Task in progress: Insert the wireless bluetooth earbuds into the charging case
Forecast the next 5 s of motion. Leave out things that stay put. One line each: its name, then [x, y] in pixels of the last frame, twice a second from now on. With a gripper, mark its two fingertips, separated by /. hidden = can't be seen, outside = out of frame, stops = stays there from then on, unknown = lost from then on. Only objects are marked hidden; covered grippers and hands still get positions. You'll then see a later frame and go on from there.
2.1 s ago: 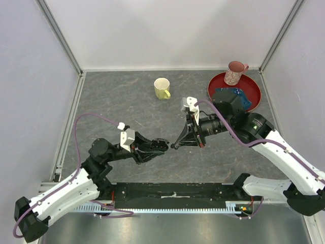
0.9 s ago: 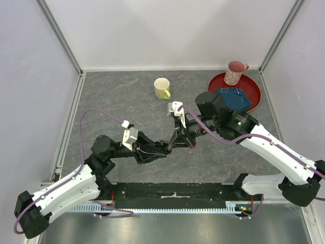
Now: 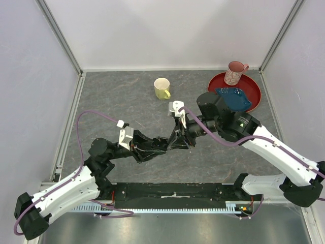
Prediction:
black charging case: [160, 143] [160, 145] [157, 143] [157, 143] [158, 142] [158, 142] [158, 142] [158, 141] [158, 141] [157, 141] [152, 144]
robot's left gripper: [165, 146]/[165, 151] [164, 145]/[165, 150] [162, 143]/[163, 148] [162, 142]/[163, 147] [163, 142]/[164, 147] [163, 142]/[164, 147] [163, 142]/[163, 147] [163, 144]/[163, 149] [162, 142]/[163, 147] [162, 143]/[162, 148] [157, 145]/[158, 150]
robot's right gripper: [168, 147]/[168, 142] [174, 140]/[176, 123] [166, 139]/[171, 121] [162, 142]/[167, 125] [161, 142]/[167, 126] [161, 142]/[167, 125] [162, 140]/[168, 124] [162, 133]/[169, 118] [162, 131]/[170, 116] [167, 120]/[176, 107] [168, 110]/[180, 105]

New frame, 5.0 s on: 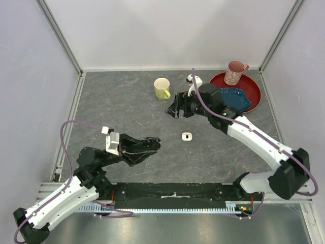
black charging case: [151, 144] [148, 145] [145, 145] stops
robot's left gripper: [156, 145]/[157, 150] [153, 146]/[154, 151] [149, 145]/[150, 151] stops
robot's right gripper: [167, 111]/[179, 108] [156, 128]/[165, 128] [144, 139]/[150, 139] [140, 138]/[144, 138] [139, 140]/[141, 140] [139, 141]/[141, 140] [138, 141]/[141, 140] [139, 141]/[141, 141] [139, 142]/[141, 141] [141, 143]/[141, 143] [149, 144]/[149, 144]

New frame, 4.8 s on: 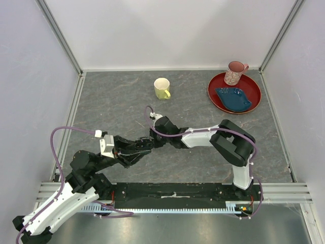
robot's right gripper: [147, 145]/[147, 145] [148, 142]/[150, 142] [147, 142]/[150, 142] [144, 143]/[148, 143] [142, 143]/[146, 143] [143, 143]/[146, 143] [145, 142]/[147, 142] [145, 143]/[146, 143] [143, 143]/[145, 143] [141, 143]/[142, 143] [141, 142]/[141, 142]

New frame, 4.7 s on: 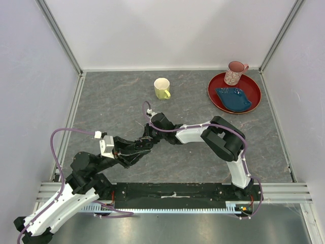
robot's right gripper: [141, 143]/[142, 142] [141, 142]/[141, 142] [146, 141]/[146, 141] [142, 137]/[145, 137] [143, 139]/[146, 138] [142, 140]/[145, 139] [139, 141]/[142, 140] [139, 141]/[140, 140] [141, 140]/[142, 140] [151, 137]/[151, 137] [149, 138]/[155, 135]

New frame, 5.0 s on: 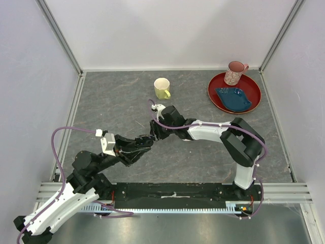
black earbud: hidden hidden hidden hidden hidden [159, 144] [163, 149] stops
robot's right gripper: [149, 138]/[155, 135] [146, 139]/[151, 134] [147, 139]/[150, 135] [148, 139]/[149, 138] [156, 141]/[156, 141] [162, 143]/[163, 143] [165, 149]/[167, 149] [162, 145]/[169, 146] [167, 145]/[171, 144] [165, 148]/[168, 145] [164, 147]/[167, 145]

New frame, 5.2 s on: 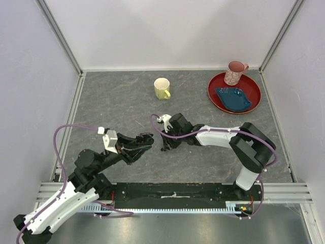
robot's right gripper: [164, 147]/[167, 145] [164, 151]/[166, 148] [163, 151]/[165, 148] [161, 150]/[165, 146] [160, 150]/[163, 147] [160, 149]/[163, 147] [159, 150]/[163, 147] [160, 150]/[165, 147] [162, 144]/[169, 141] [166, 126]/[173, 122] [153, 140]/[159, 133]

